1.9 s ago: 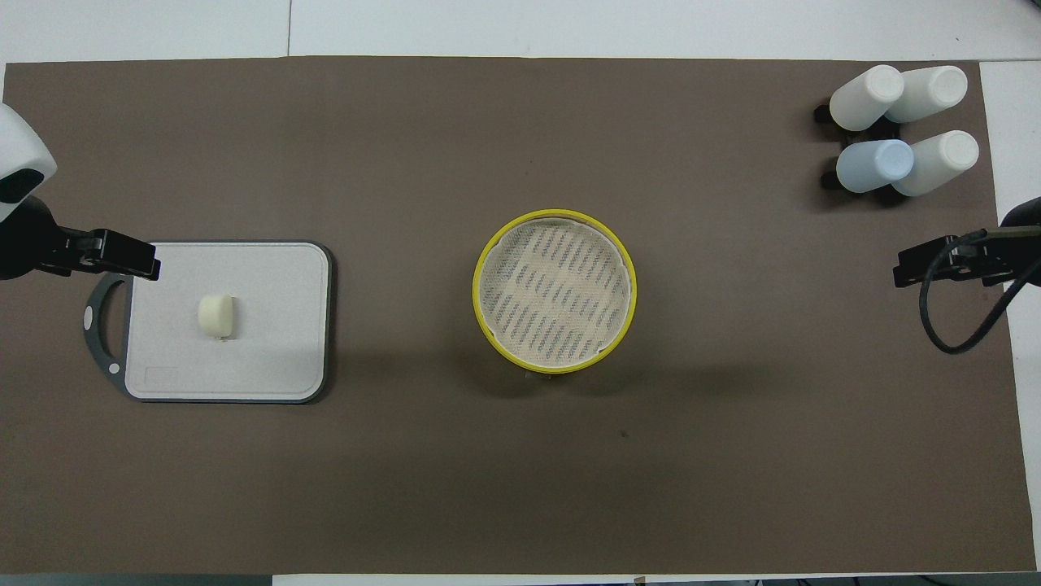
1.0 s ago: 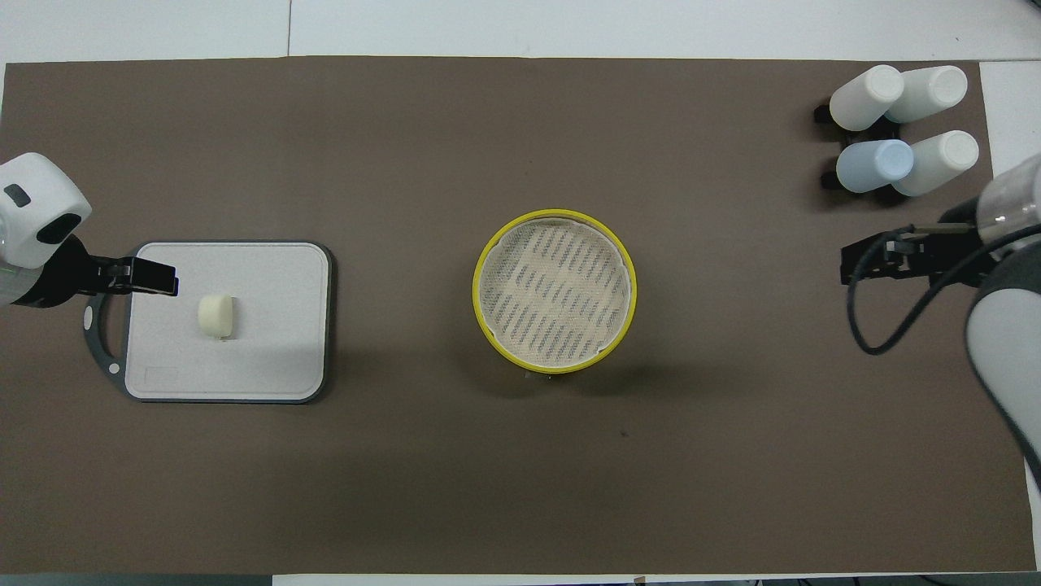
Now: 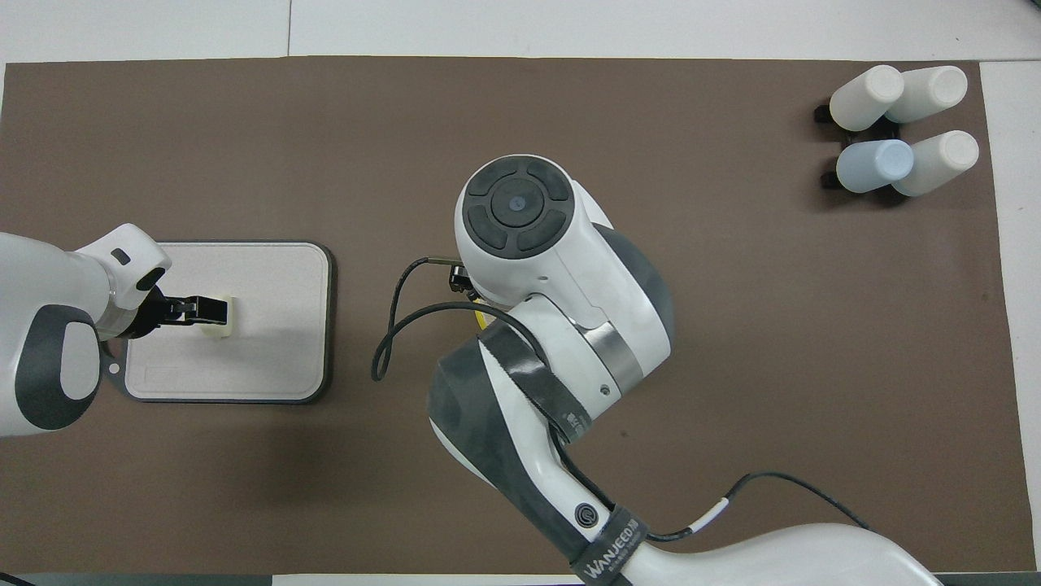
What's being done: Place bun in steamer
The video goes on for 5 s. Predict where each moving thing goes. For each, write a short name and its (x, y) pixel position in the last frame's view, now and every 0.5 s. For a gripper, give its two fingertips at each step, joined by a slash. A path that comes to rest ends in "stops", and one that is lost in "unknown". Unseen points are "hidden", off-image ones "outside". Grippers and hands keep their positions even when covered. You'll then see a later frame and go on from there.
small white bun: (216, 316) (216, 316) (216, 316) (216, 316) (216, 316) (226, 284) (380, 261) (503, 271) (546, 291) stops
yellow-rimmed woven steamer lid: (555, 291) (555, 291) (555, 291) (559, 294) (622, 268) (791, 205) (872, 203) (885, 210) (887, 213) (885, 212) (833, 216)
robot's left gripper: (219, 315)/(158, 318) (230, 313)/(175, 316) (233, 310)/(178, 313) (237, 310)/(191, 313) (230, 311)/(203, 312) (228, 279)/(203, 283) (390, 238)/(365, 250) (526, 245)/(501, 256) (557, 280)/(533, 289) (563, 282)/(523, 297) (463, 209)/(403, 247)
robot's right gripper: (552, 300)/(487, 291) (510, 313)/(451, 307) (511, 314)/(458, 308) (486, 308)/(476, 308) (528, 271)/(521, 271) (690, 217)/(683, 217) (791, 206)/(784, 206) (803, 218)/(796, 218) (804, 224)/(797, 225) (803, 223)/(796, 224) (768, 217)/(761, 217)

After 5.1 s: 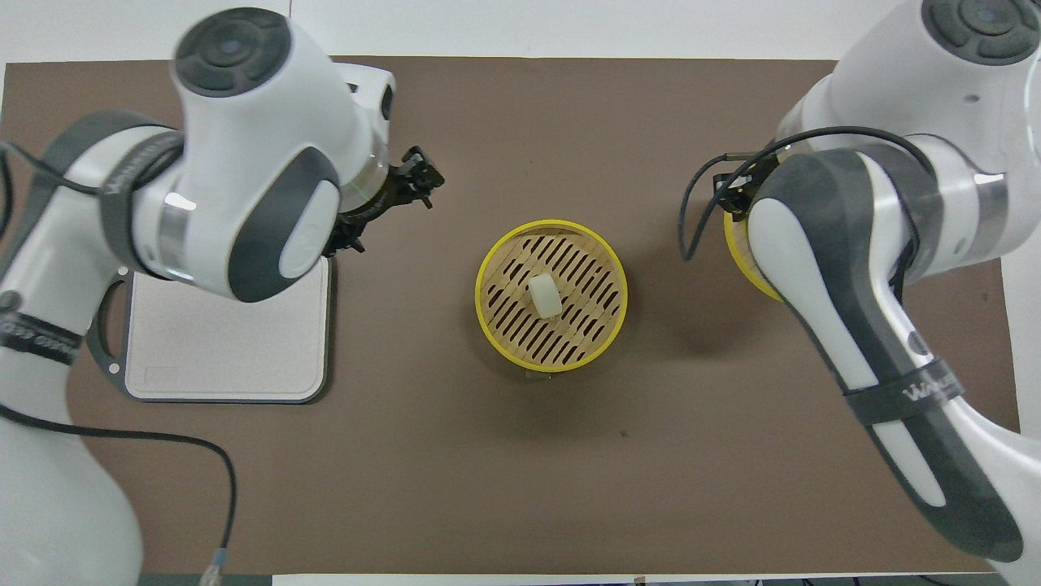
yellow-rimmed woven steamer lid: (823, 216) (693, 262) (601, 298) (578, 286) (556, 289) stops
robot's left gripper: (426, 201)/(365, 242) (202, 232)/(126, 261) (136, 293)/(57, 313) (119, 294)/(38, 305) (144, 287)/(62, 291) stops
robot's right gripper: (747, 215)/(740, 215) (590, 249)/(583, 248) (513, 292)/(506, 292) (498, 275)/(492, 274) (479, 281)/(473, 280) (475, 282)/(468, 281) (474, 281)/(468, 280) (481, 279)/(474, 278) (484, 280)/(471, 278) (545, 255)/(480, 245) (786, 203)/(704, 211)

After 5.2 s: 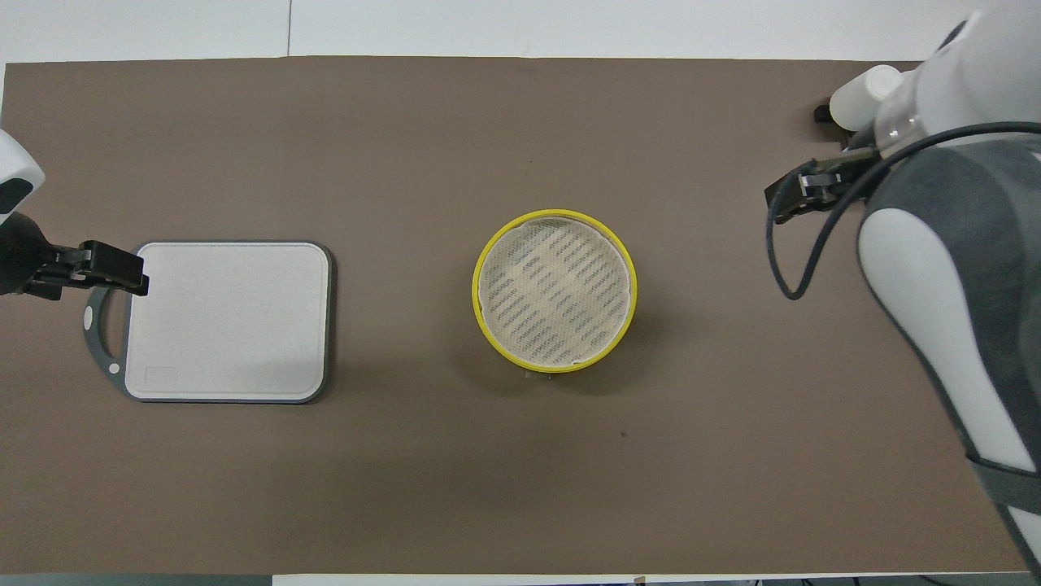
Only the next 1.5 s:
robot's right gripper: (864, 202)/(779, 214) (960, 240)/(878, 247) (974, 255)/(891, 260) (982, 250)/(898, 255)

